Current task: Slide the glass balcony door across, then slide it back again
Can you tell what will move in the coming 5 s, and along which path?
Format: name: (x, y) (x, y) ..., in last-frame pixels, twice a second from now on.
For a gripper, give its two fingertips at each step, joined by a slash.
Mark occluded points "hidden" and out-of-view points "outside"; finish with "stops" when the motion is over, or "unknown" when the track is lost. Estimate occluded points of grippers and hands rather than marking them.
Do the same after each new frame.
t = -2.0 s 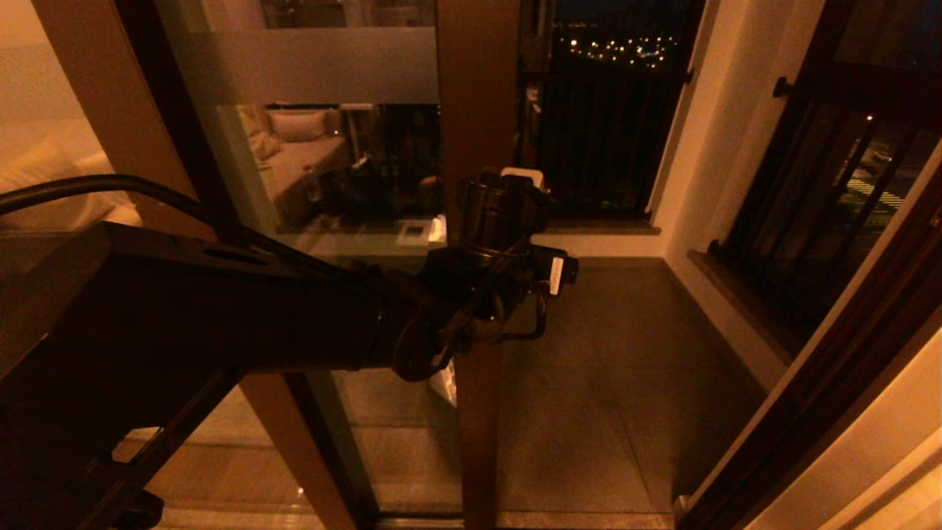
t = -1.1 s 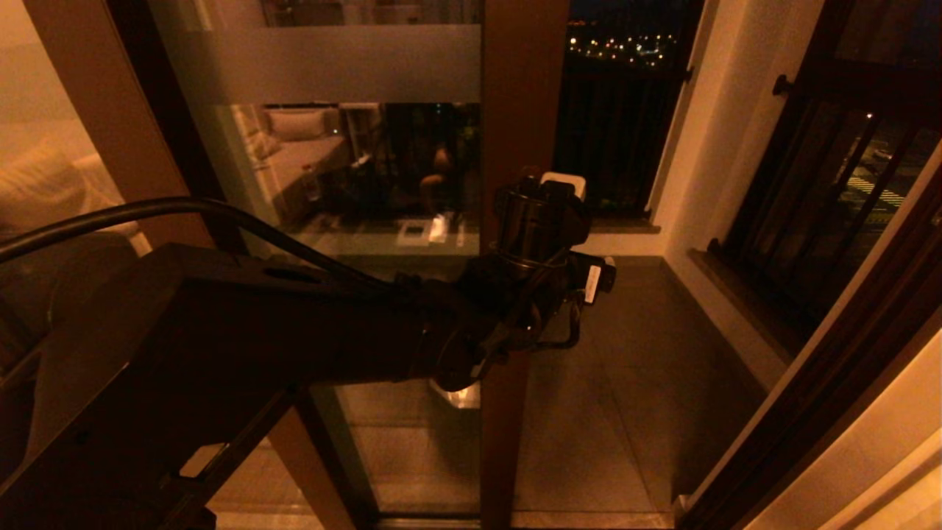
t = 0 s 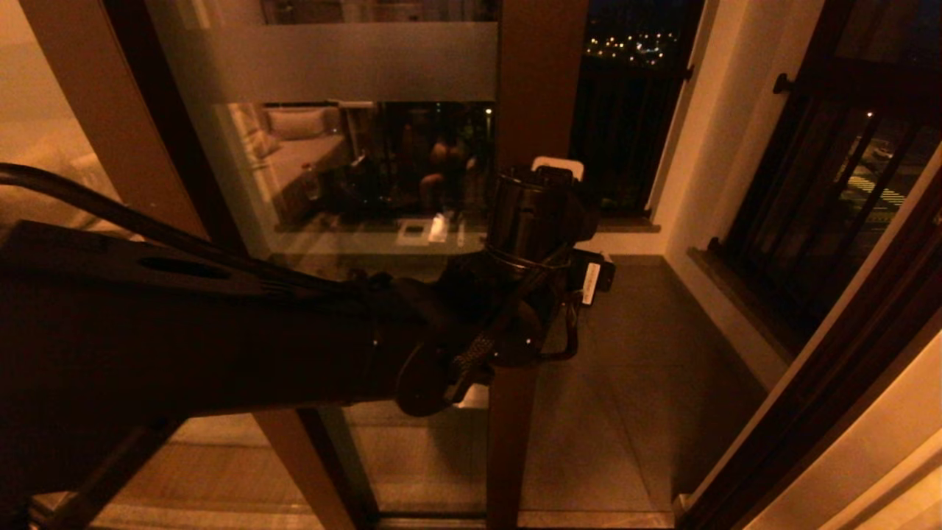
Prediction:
left gripper: (530, 231)/(528, 241) (416, 198)/(417, 210) (188, 169)/(191, 181) outside outside outside outside outside outside outside outside

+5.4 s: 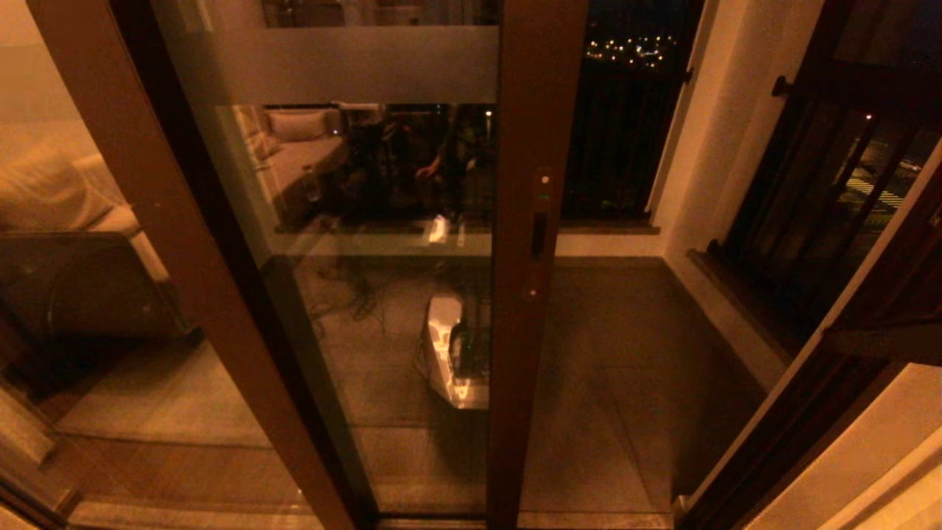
right gripper: (824, 334)/(824, 346) (674, 245)/(675, 255) (595, 231)/(596, 241) (563, 242)/(564, 251) (539, 244)/(540, 253) (538, 240)/(539, 249) (539, 239)/(541, 247) (541, 239)/(543, 247) stops

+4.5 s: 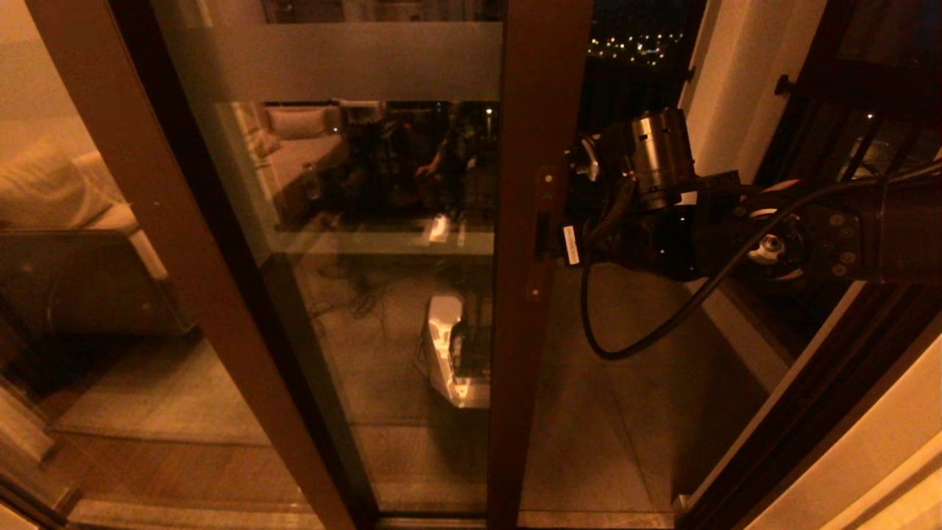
sliding glass door: (287, 258) (288, 258) (291, 258) (301, 258) (311, 258) (319, 258) (326, 258) (333, 258) (338, 258) stops
right gripper: (546, 239)/(548, 247) (547, 239)/(549, 247) (550, 241)/(551, 250) (560, 240)/(562, 248) (572, 239)/(573, 248) (581, 239)/(583, 248) (590, 240)/(592, 249) (599, 240)/(601, 249) (607, 242)/(609, 251) (615, 244)/(617, 253) (623, 247)/(625, 256)

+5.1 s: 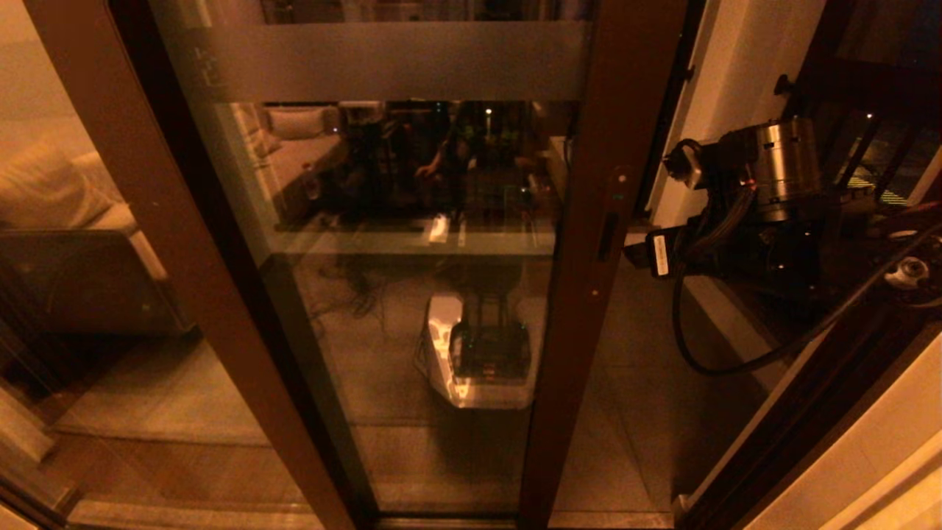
sliding glass door: (344, 258) (344, 258) (344, 258) (344, 258) (344, 258) (344, 258) (344, 258) (344, 258) (346, 258) (353, 258) (370, 258)
right gripper: (624, 247)/(626, 256) (615, 218)/(615, 227) (609, 244)/(606, 253) (609, 243)/(607, 252) (608, 241)/(608, 250) (607, 241)/(607, 249) (607, 240)/(607, 249) (609, 241)/(609, 250) (612, 242)/(612, 251) (620, 243)/(620, 252) (640, 244)/(640, 253)

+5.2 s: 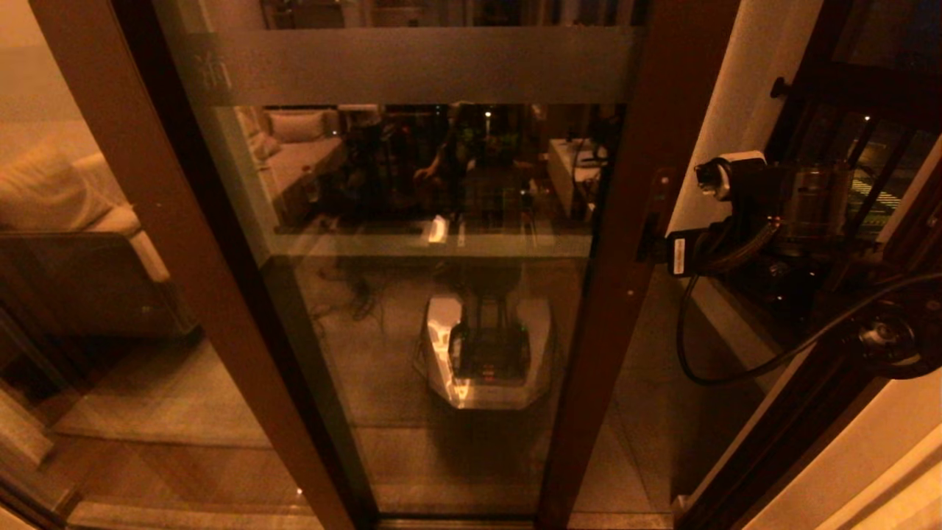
sliding glass door: (378, 258) (384, 258) (384, 258) (384, 258) (384, 258) (384, 258) (385, 258) (390, 258) (403, 258) (423, 258) (431, 258)
right gripper: (651, 244)/(651, 253) (656, 243)/(656, 252) (658, 242)/(658, 251) (659, 242)/(659, 250) (656, 242)/(656, 251) (655, 244)/(655, 253) (658, 247)/(658, 255) (664, 247)/(664, 255) (679, 246)/(679, 255) (703, 246)/(703, 254) (714, 244)/(714, 253)

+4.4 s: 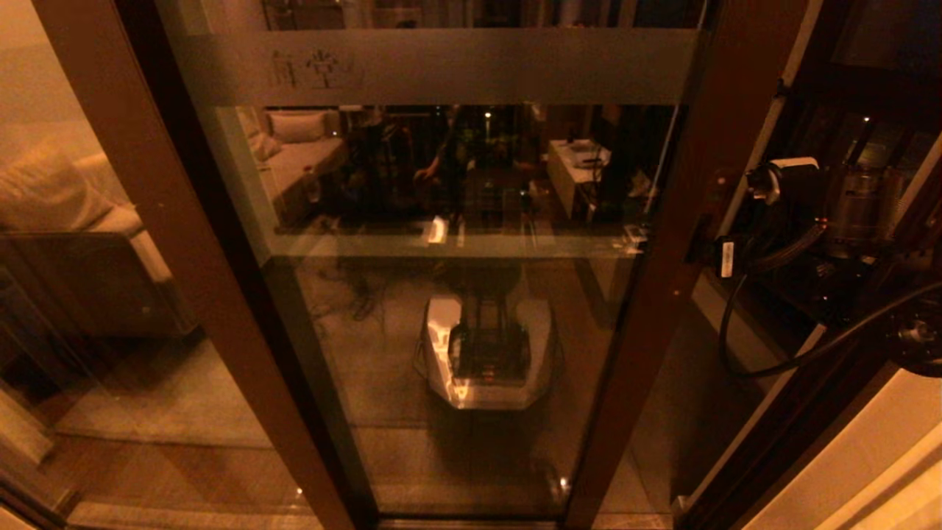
sliding glass door: (421, 258) (430, 258) (437, 258) (438, 258) (440, 258) (441, 258) (449, 258) (465, 258) (474, 258) (487, 258) (502, 258)
right gripper: (701, 246)/(701, 255) (712, 244)/(712, 253) (721, 243)/(721, 252) (722, 243)/(722, 252) (725, 244)/(725, 253) (727, 244)/(727, 253) (736, 247)/(735, 256) (754, 247)/(752, 256) (762, 246)/(760, 255) (776, 245)/(774, 254) (792, 244)/(791, 253)

